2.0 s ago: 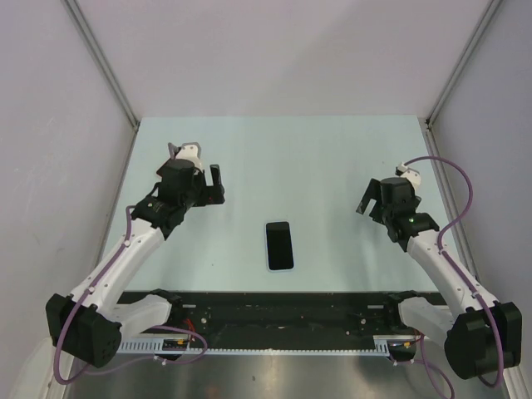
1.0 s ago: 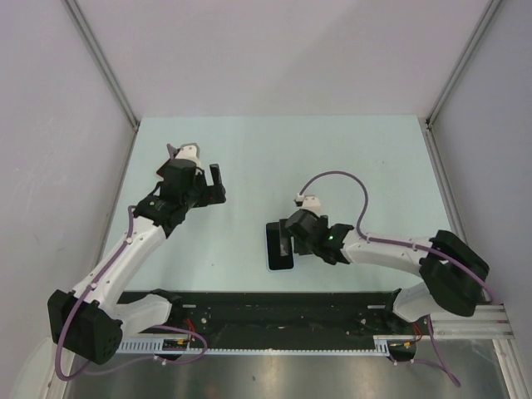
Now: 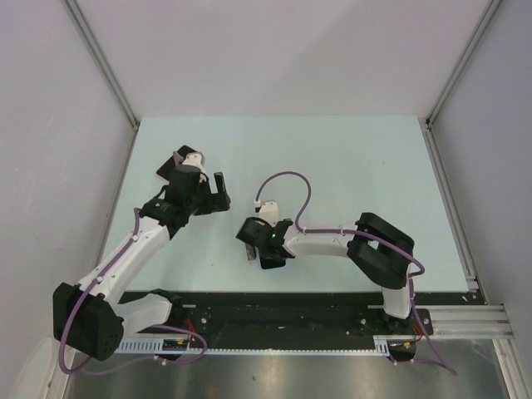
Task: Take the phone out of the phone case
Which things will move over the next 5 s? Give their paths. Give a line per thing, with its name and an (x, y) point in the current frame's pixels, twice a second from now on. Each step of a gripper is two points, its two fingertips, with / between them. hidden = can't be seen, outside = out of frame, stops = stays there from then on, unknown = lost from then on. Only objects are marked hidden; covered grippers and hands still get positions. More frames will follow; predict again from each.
gold phone with black screen: (270, 244) (269, 245) (275, 248) (279, 247) (279, 247) (277, 250) (278, 250) (280, 239) (273, 208) (271, 199) (269, 196)
light blue phone case: (270, 244) (269, 245) (275, 248) (279, 247) (279, 247) (277, 250) (278, 250) (280, 239) (273, 208) (271, 199) (269, 196)
robot's left gripper: (200, 203)/(228, 199) (215, 212)/(240, 207) (238, 239)/(257, 229) (252, 240)/(267, 227) (262, 246)/(276, 233) (280, 245)/(289, 237) (284, 245)/(286, 242) (286, 233)/(288, 232) (282, 199)/(283, 198) (280, 189)/(280, 187) (279, 185)/(280, 183)
robot's right gripper: (257, 251)/(285, 247) (257, 250)/(282, 245) (265, 253)/(289, 250) (266, 251)/(290, 250) (266, 251)/(290, 251) (264, 253)/(286, 253) (265, 251)/(287, 252) (271, 240)/(290, 244) (293, 212)/(301, 219) (291, 212)/(292, 216) (289, 216)/(289, 218)

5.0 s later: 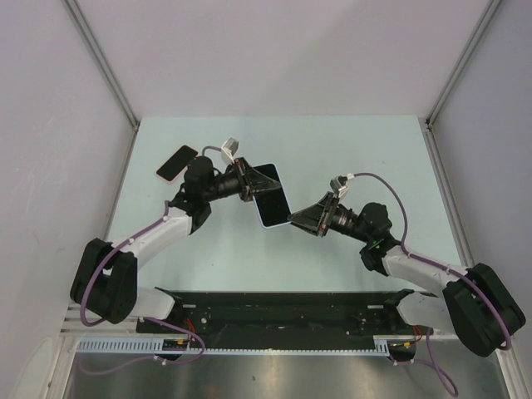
gold phone with black screen: (269, 195) (265, 193) (265, 192) (266, 193) (262, 194) (262, 198) (260, 196) (258, 196) (255, 194) (254, 191) (255, 188)
light blue phone case: (269, 195) (265, 193) (265, 192) (266, 193) (262, 194) (262, 198) (260, 196) (258, 196) (255, 194) (254, 191) (255, 188)
robot's left gripper: (279, 185)/(280, 183) (275, 183)/(275, 182) (277, 179)/(276, 177) (278, 180)/(278, 178) (277, 181)/(276, 180) (278, 186)/(277, 185) (273, 181)/(271, 180) (273, 183)/(271, 182) (269, 181)/(268, 180) (269, 177)/(268, 176) (269, 174)/(268, 173)
robot's right gripper: (288, 216)/(288, 219) (280, 216)/(280, 217) (284, 214)/(283, 214) (284, 220)/(284, 220) (277, 224)/(277, 223) (277, 228)/(277, 227) (277, 223)/(276, 222) (277, 225)/(277, 225) (274, 223)/(274, 222) (275, 218)/(275, 217) (275, 214)/(275, 213)

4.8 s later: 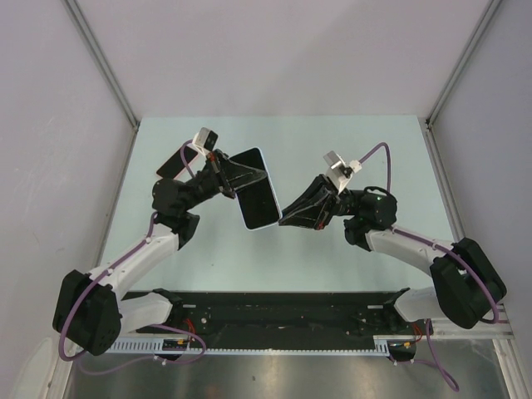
gold phone with black screen: (254, 189) (255, 187) (256, 185) (256, 178) (261, 178) (264, 180) (274, 181) (317, 175) (315, 201) (309, 208) (304, 203)
light blue phone case: (254, 189) (255, 187) (256, 185) (256, 178) (261, 178) (264, 180) (274, 181) (317, 175) (316, 201) (311, 208) (306, 203)
robot's left gripper: (269, 175)/(268, 174) (270, 173)/(268, 172) (271, 172)/(270, 171) (269, 163)/(268, 163) (272, 163)/(272, 163) (276, 168)/(276, 167) (286, 189)/(290, 183) (278, 197)/(285, 191) (277, 205)/(287, 197) (277, 223)/(292, 215) (276, 223)/(291, 216)
robot's right gripper: (276, 214)/(275, 213) (277, 213)/(276, 212) (279, 210)/(278, 209) (277, 199)/(276, 198) (275, 193)/(273, 190) (274, 194)/(271, 193) (280, 193)/(280, 193) (324, 186)/(325, 187) (324, 212)/(326, 213) (315, 218)/(317, 218) (309, 211)/(312, 211)

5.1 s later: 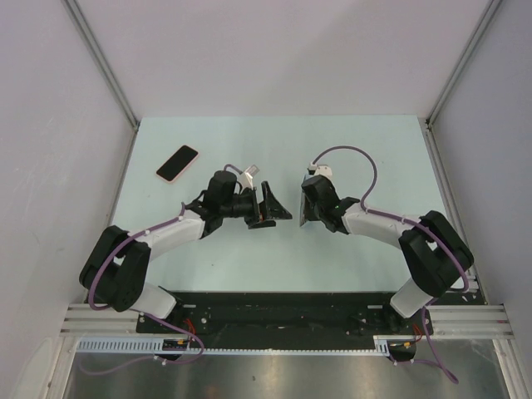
gold phone with black screen: (303, 202) (303, 204) (305, 217) (303, 219) (303, 219) (306, 220) (310, 221) (315, 226) (316, 228) (320, 228) (321, 221)
light blue phone case: (305, 202) (305, 204) (307, 217) (305, 219) (306, 219) (308, 219) (313, 220) (319, 224) (321, 225) (325, 224) (328, 219)
robot's left gripper: (276, 223)/(291, 216) (274, 227)/(289, 219) (283, 236)/(297, 226) (288, 240)/(301, 229) (292, 238)/(304, 229) (297, 234)/(307, 230) (305, 234)/(312, 232) (305, 236)/(313, 235) (309, 237)/(314, 237) (318, 236)/(318, 236) (318, 232)/(318, 232)
robot's right gripper: (308, 211)/(311, 210) (308, 213)/(311, 213) (314, 229)/(317, 228) (306, 230)/(309, 228) (305, 230)/(308, 228) (308, 230)/(311, 229) (313, 232)/(316, 231) (317, 237)/(320, 236) (318, 238)/(321, 237) (324, 238)/(327, 237) (328, 234)/(331, 233)

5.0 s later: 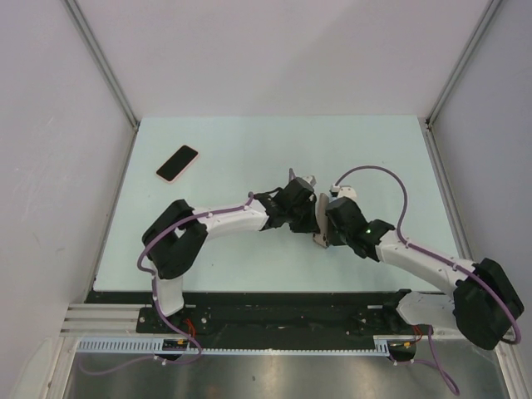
gold phone with black screen: (321, 220) (294, 213) (295, 206) (326, 182) (333, 184) (336, 187) stops
light blue phone case: (328, 219) (341, 217) (390, 199) (397, 214) (396, 213) (396, 213) (394, 212) (394, 212) (396, 212) (400, 212) (401, 212)
robot's left gripper: (316, 230)/(316, 230) (289, 222)/(289, 222) (290, 211)/(290, 211) (321, 190)/(321, 190) (327, 191)/(327, 191) (330, 193)/(330, 193) (319, 195)/(340, 189) (259, 164)/(284, 161) (187, 165)/(211, 156) (173, 158)/(199, 151) (166, 160)/(189, 150)
robot's right gripper: (331, 234)/(334, 233) (345, 229)/(348, 229) (391, 209)/(392, 210) (402, 206)/(419, 227) (368, 208)/(392, 224) (364, 215)/(389, 229) (367, 217)/(392, 232) (363, 217)/(389, 231) (353, 216)/(379, 227) (349, 218)/(375, 227) (348, 221)/(374, 229)

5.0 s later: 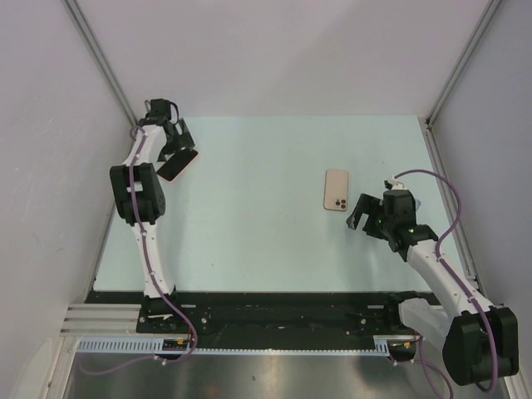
phone in pink case: (177, 164) (177, 164) (183, 168) (201, 172) (202, 171) (201, 171) (200, 173) (202, 175) (217, 190) (262, 218) (272, 229)
robot's left gripper: (167, 160)/(189, 150) (164, 158)/(184, 146) (172, 167)/(192, 156) (198, 185)/(221, 177) (194, 184)/(213, 169) (196, 173)/(214, 159) (194, 184)/(212, 170) (197, 185)/(213, 172) (215, 202)/(234, 192) (251, 229)/(272, 227) (260, 241)/(280, 239)
robot's right gripper: (348, 221)/(374, 229) (345, 223)/(371, 231) (344, 222)/(370, 229) (344, 221)/(369, 228) (343, 223)/(369, 230) (336, 223)/(361, 229) (332, 225)/(357, 230) (333, 225)/(358, 229) (331, 225)/(354, 229) (316, 210)/(334, 220) (285, 214)/(300, 227)

